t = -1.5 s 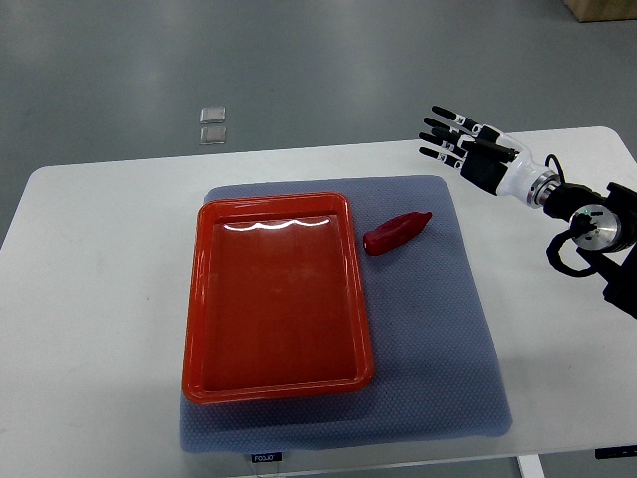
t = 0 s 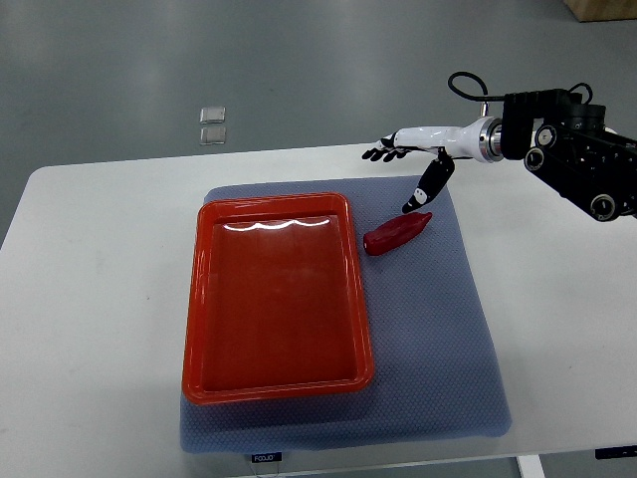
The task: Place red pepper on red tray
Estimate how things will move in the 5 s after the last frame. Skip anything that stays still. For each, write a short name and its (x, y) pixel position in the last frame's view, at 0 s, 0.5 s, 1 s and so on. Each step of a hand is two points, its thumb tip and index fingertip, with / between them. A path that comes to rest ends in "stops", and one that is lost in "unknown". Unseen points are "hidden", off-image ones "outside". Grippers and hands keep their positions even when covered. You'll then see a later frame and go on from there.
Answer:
red pepper: (396, 233) (396, 233) (396, 233) (369, 225) (342, 218) (315, 210) (278, 259) (270, 270) stops
black and white robot hand: (405, 210)/(364, 156) (408, 229)/(369, 187) (410, 247)/(374, 217) (384, 238)/(351, 210) (358, 228)/(328, 202) (331, 219)/(304, 195) (292, 267)/(267, 244) (286, 281)/(251, 249) (309, 246)/(268, 205) (366, 164)/(332, 120) (417, 156)/(390, 130)

